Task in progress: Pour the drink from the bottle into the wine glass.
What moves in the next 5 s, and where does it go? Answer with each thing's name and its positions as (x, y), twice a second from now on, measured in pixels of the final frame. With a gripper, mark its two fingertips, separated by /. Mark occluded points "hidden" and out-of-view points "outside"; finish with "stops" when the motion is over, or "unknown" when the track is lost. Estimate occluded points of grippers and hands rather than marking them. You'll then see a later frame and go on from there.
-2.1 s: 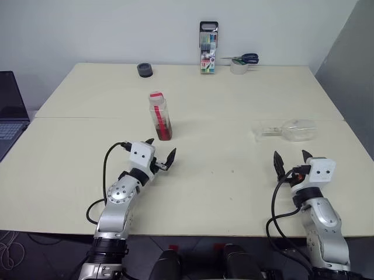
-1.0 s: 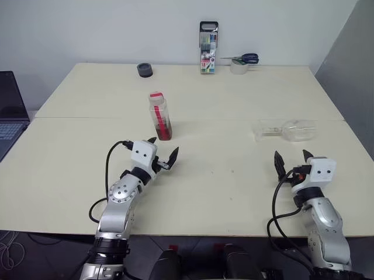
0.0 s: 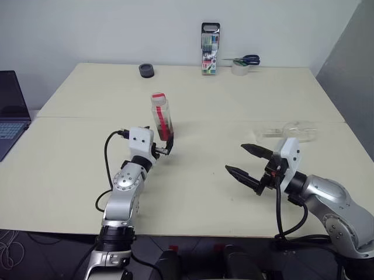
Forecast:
clear bottle with red stripe: (162, 118) (162, 118) (162, 118) (162, 118) (163, 118) (167, 120) (175, 124) (218, 141) (230, 149) (229, 150) (227, 152)
bottle cap with red stripe: (157, 97) (157, 97) (157, 97) (157, 97) (159, 98) (165, 100) (174, 104) (220, 121) (234, 132) (234, 133) (232, 135)
left gripper: (149, 126)/(173, 133) (148, 122)/(172, 128) (149, 115)/(174, 119) (151, 108)/(177, 110) (153, 106)/(176, 107) (161, 107)/(177, 109) (171, 109)/(186, 113) (227, 127)/(233, 137) (237, 140)/(240, 153) (238, 141)/(241, 154) (239, 142)/(242, 156)
right gripper: (225, 166)/(241, 145) (221, 163)/(237, 142) (218, 161)/(233, 139) (217, 158)/(231, 136) (216, 156)/(230, 134) (218, 155)/(233, 133) (223, 153)/(240, 132) (228, 141)/(251, 121) (217, 134)/(243, 118) (220, 133)/(235, 122) (223, 142)/(231, 126)

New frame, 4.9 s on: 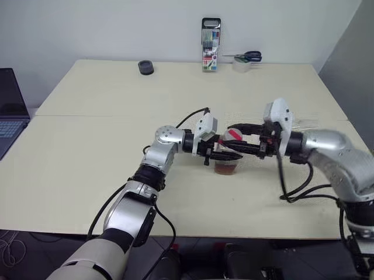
clear bottle with red stripe: (228, 153) (223, 148) (225, 146) (226, 145) (227, 148) (225, 143) (228, 143) (229, 142) (229, 144) (222, 139) (222, 141)
bottle cap with red stripe: (233, 136) (228, 131) (230, 129) (233, 128) (233, 131) (230, 125) (232, 125) (234, 125) (236, 128) (227, 121) (228, 122)
left gripper: (240, 143)/(243, 157) (234, 138)/(237, 151) (235, 136)/(237, 149) (237, 136)/(239, 149) (238, 138)/(242, 151) (237, 134)/(240, 146) (238, 134)/(241, 146) (240, 134)/(242, 146) (241, 135)/(244, 148) (233, 129)/(236, 142) (233, 130)/(235, 143)
right gripper: (221, 142)/(227, 127) (228, 142)/(245, 122) (215, 128)/(240, 117) (218, 123)/(233, 117) (216, 135)/(224, 121) (221, 134)/(244, 120) (221, 123)/(242, 114) (220, 116)/(236, 111) (219, 128)/(228, 117) (214, 135)/(233, 114) (216, 124)/(237, 107)

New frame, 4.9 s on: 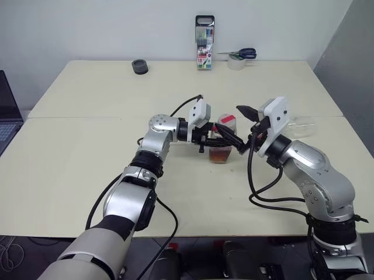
right gripper: (214, 123)/(236, 107) (220, 126)/(242, 110) (221, 133)/(243, 114) (214, 126)/(236, 108) (218, 124)/(241, 107) (223, 127)/(246, 111) (216, 132)/(238, 113) (211, 130)/(233, 112) (211, 128)/(233, 112) (215, 127)/(228, 116) (215, 130)/(225, 119)

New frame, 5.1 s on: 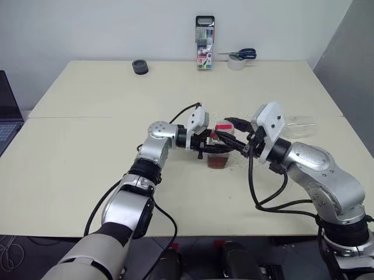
clear bottle with red stripe: (220, 146) (215, 143) (209, 141) (201, 135) (176, 128) (152, 121) (131, 116) (131, 116) (132, 116) (131, 116) (128, 117)
bottle cap with red stripe: (224, 129) (247, 148) (269, 168) (286, 184) hidden hidden hidden hidden hidden hidden (284, 183)
left gripper: (231, 135)/(234, 149) (225, 132)/(229, 145) (219, 129)/(223, 142) (209, 123)/(214, 134) (179, 117)/(189, 124) (149, 110)/(164, 115) (120, 110)/(147, 112) (122, 121)/(148, 125) (133, 138)/(155, 146) (162, 145)/(174, 161) (189, 133)/(194, 158)
right gripper: (214, 131)/(224, 119) (234, 149)/(248, 139) (253, 167)/(272, 158) (272, 184)/(295, 176) (239, 169)/(260, 156) (207, 154)/(225, 137) (181, 141)/(198, 121) (192, 154)/(208, 135) (218, 158)/(236, 146) (249, 142)/(266, 142) (266, 123)/(276, 128)

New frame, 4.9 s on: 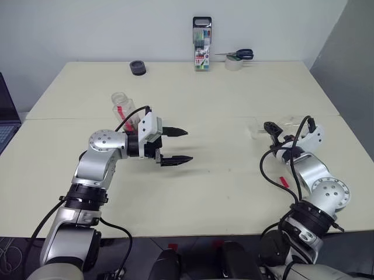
clear bottle with red stripe: (129, 117) (125, 118) (125, 118) (126, 119) (126, 119) (120, 122) (121, 122) (122, 121) (126, 120) (130, 119) (134, 118)
bottle cap with red stripe: (285, 183) (282, 183) (282, 182) hidden hidden (275, 182) (276, 182) (277, 183) hidden hidden hidden
clear wine glass: (282, 127) (279, 126) (278, 125) (264, 121) (247, 119) (216, 118) (204, 118) (207, 118) (211, 118) (214, 118) (217, 118)
left gripper: (188, 133)/(193, 157) (195, 134)/(197, 159) (195, 135)/(196, 161) (191, 141)/(194, 165) (181, 144)/(188, 167) (157, 143)/(172, 162) (153, 129)/(171, 148) (156, 120)/(175, 139) (144, 132)/(165, 146) (132, 144)/(155, 153) (122, 148)/(146, 152)
right gripper: (266, 124)/(277, 128) (264, 118)/(273, 128) (266, 121)/(270, 127) (253, 126)/(260, 127) (238, 130)/(246, 128) (210, 129)/(217, 127) (197, 130)/(209, 127) (194, 140)/(214, 131) (197, 150)/(215, 136) (201, 161)/(215, 142) (198, 167)/(212, 145)

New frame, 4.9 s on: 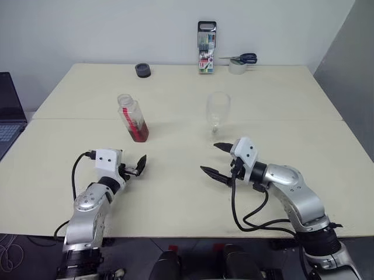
clear bottle with red stripe: (134, 118) (134, 118) (134, 118) (134, 118) (134, 118) (133, 118) (146, 100) (169, 86) (182, 85) (191, 80) (193, 80)
left gripper: (122, 150)/(146, 155) (123, 139)/(147, 144) (123, 131)/(147, 135) (122, 123)/(147, 128) (121, 117)/(147, 121) (122, 115)/(144, 118) (141, 94)/(158, 101) (170, 75)/(179, 89) (187, 72)/(190, 89) (199, 67)/(199, 86) (201, 65)/(200, 85)
right gripper: (200, 166)/(213, 145) (193, 169)/(205, 146) (189, 170)/(201, 146) (188, 169)/(200, 145) (187, 168)/(199, 143) (187, 167)/(200, 142) (202, 149)/(219, 128) (222, 130)/(243, 113) (227, 126)/(249, 111) (227, 127)/(249, 112) (224, 128)/(247, 113)

